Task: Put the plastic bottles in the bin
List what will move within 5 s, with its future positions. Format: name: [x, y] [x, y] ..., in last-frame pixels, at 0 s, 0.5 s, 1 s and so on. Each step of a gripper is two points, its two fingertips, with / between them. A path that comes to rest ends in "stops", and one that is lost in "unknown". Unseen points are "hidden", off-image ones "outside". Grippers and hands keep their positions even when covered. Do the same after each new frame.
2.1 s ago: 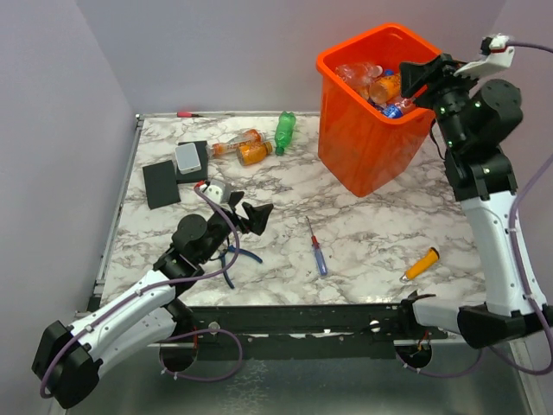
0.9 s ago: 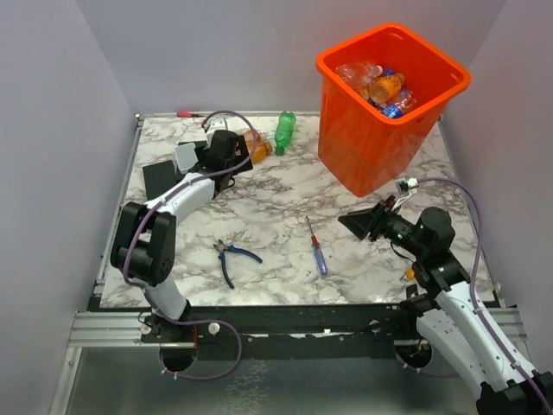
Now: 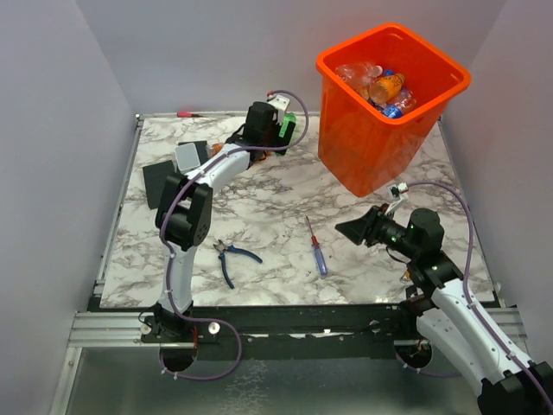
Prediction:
green plastic bottle: [284, 132] [286, 132] [287, 132] hidden [276, 98] [271, 149] [263, 198] [285, 224] [299, 241] [306, 231] [310, 207]
robot's left gripper: [256, 130]/[281, 140] [267, 128]/[291, 134] [272, 135]/[293, 139] [278, 143]/[289, 144] [269, 115]/[281, 115] [258, 159]/[271, 168] [247, 199]/[255, 212] [277, 222]/[275, 233] [287, 229]/[283, 239] [290, 232]/[285, 242] [276, 199]/[292, 232]
robot's right gripper: [337, 225]/[344, 224] [338, 226]/[346, 224] [339, 226]/[347, 225] [340, 227]/[348, 226] [342, 223]/[350, 222] [341, 214]/[349, 212] [328, 199]/[334, 196] [306, 220]/[318, 208] [300, 254]/[311, 235] [297, 255]/[301, 245] [304, 214]/[313, 206]

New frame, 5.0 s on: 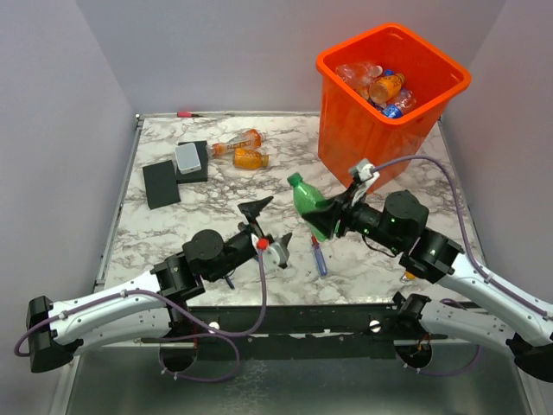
green plastic bottle: [310, 207] [311, 163] [314, 163] [313, 163] [311, 166] [308, 180] [309, 185] [312, 184] [364, 148] [396, 111] [389, 108]
robot's left gripper: [275, 199]/[292, 232] [295, 199]/[315, 225] [311, 183]/[327, 204] [323, 187]/[332, 199] [316, 187]/[327, 201] [307, 196]/[320, 212] [305, 200]/[317, 217] [295, 194]/[316, 220] [231, 174]/[265, 189] [217, 184]/[252, 194] [206, 186]/[242, 191]
robot's right gripper: [305, 212]/[314, 204] [303, 165]/[310, 159] [306, 166]/[312, 159] [308, 171]/[313, 164] [303, 178]/[320, 164] [298, 162]/[323, 149] [295, 163]/[318, 155] [306, 157]/[315, 154] [385, 115]/[398, 112] [396, 48]/[412, 48] [436, 32]/[447, 38]

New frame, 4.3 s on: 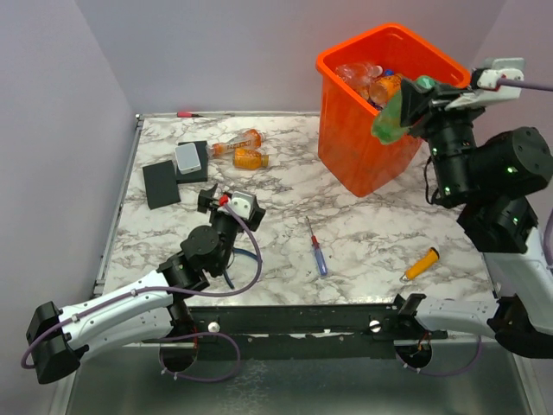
green plastic bottle: [399, 112] [392, 109] [384, 107] [379, 105] stops
small orange bottle: [251, 159] [251, 159] [251, 159] [251, 159] [251, 159] [251, 159] [251, 159] [251, 160] [250, 165] [248, 177] [257, 183]
robot's left gripper: [220, 184]/[254, 195] [210, 186]/[246, 192] [204, 185]/[241, 190] [207, 186]/[243, 192] [212, 186]/[246, 191] [224, 165]/[254, 160] [241, 169]/[260, 150] [235, 172]/[245, 148] [237, 169]/[245, 150] [235, 180]/[241, 165] [256, 186]/[260, 171]
robot's right gripper: [404, 77]/[420, 75] [440, 29]/[454, 34] [403, 69]/[413, 74] [376, 70]/[399, 79] [361, 65]/[384, 65] [326, 203]/[340, 195] [331, 224]/[344, 216] [332, 226]/[344, 218] [329, 226]/[342, 218] [328, 224]/[340, 217] [293, 218]/[307, 206]

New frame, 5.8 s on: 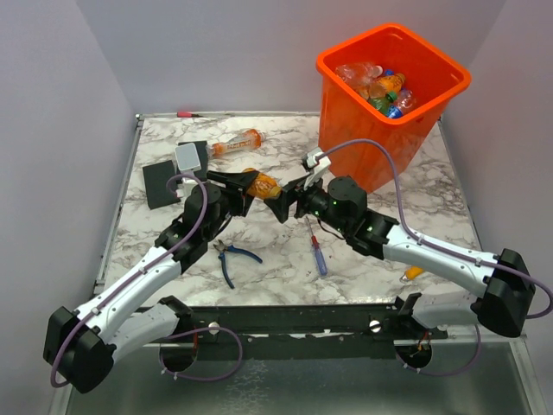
small orange bottle: [264, 185] [269, 188] [294, 192] [292, 212] [292, 223] [294, 217] [299, 208] [308, 192] [353, 128] [406, 67] [404, 77]
robot's left gripper: [255, 188]/[256, 172] [256, 194]/[260, 171] [233, 151]/[263, 161] [285, 205]/[291, 241] [289, 217]/[293, 239] [294, 211]/[300, 231] [306, 205]/[314, 220] [307, 201]/[315, 216] [251, 176]/[277, 189] [209, 192]/[240, 191] [201, 195]/[233, 191]
robot's right gripper: [265, 198]/[287, 183] [272, 197]/[281, 191] [306, 203]/[316, 195] [304, 226]/[312, 217] [296, 228]/[303, 219] [292, 221]/[306, 202] [295, 190]/[314, 174] [287, 185]/[297, 178] [354, 73]/[373, 70] [457, 7]/[474, 16] [417, 38]/[437, 49]

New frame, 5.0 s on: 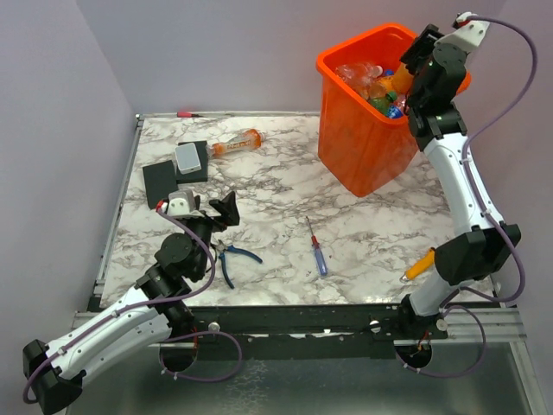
small orange bottle: [404, 77] [401, 95] [399, 106] stops
clear bottle with orange label: [237, 144] [237, 144] [237, 144] [237, 144] [237, 144] [235, 140] [234, 137] [244, 149] [253, 159] [266, 155] [283, 156]
robot's left gripper: [201, 195]/[233, 191] [205, 189]/[237, 184] [216, 153]/[235, 132] [230, 161]/[238, 137] [226, 152]/[230, 130] [227, 150]/[229, 144] [225, 131]/[225, 129] [257, 153]/[257, 152] [247, 155]/[246, 154] [249, 160]/[247, 154] [213, 156]/[234, 148]
robot's right gripper: [418, 38]/[438, 48] [399, 31]/[429, 43] [358, 164]/[375, 151] [349, 197]/[360, 181] [345, 202]/[357, 187] [344, 204]/[357, 191] [344, 201]/[356, 188] [300, 193]/[314, 184] [278, 179]/[295, 172] [281, 173]/[287, 171] [312, 152]/[320, 150]

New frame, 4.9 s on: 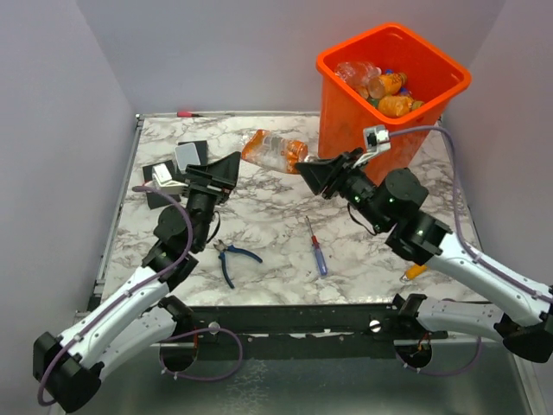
clear bottle with orange label: [276, 152] [313, 170] [288, 180] [283, 181] [281, 179] [291, 183] [310, 195] [312, 197] [364, 132] [419, 62] [407, 69]
robot's left gripper: [228, 165]/[238, 152] [250, 162]/[275, 193] [289, 192]/[300, 229] [274, 177]/[296, 207] [273, 177]/[285, 189] [286, 186]/[291, 191] [314, 204]/[317, 209] [316, 205]/[319, 209] [291, 187]/[315, 214] [208, 190]/[243, 193] [202, 193]/[236, 194]
robot's right gripper: [299, 161]/[306, 159] [323, 171]/[333, 167] [298, 176]/[307, 172] [295, 177]/[303, 173] [292, 178]/[299, 175] [294, 173]/[312, 163] [306, 161]/[323, 149] [301, 164]/[317, 154] [323, 135]/[332, 131] [449, 9]/[462, 14] [425, 36]/[434, 40]

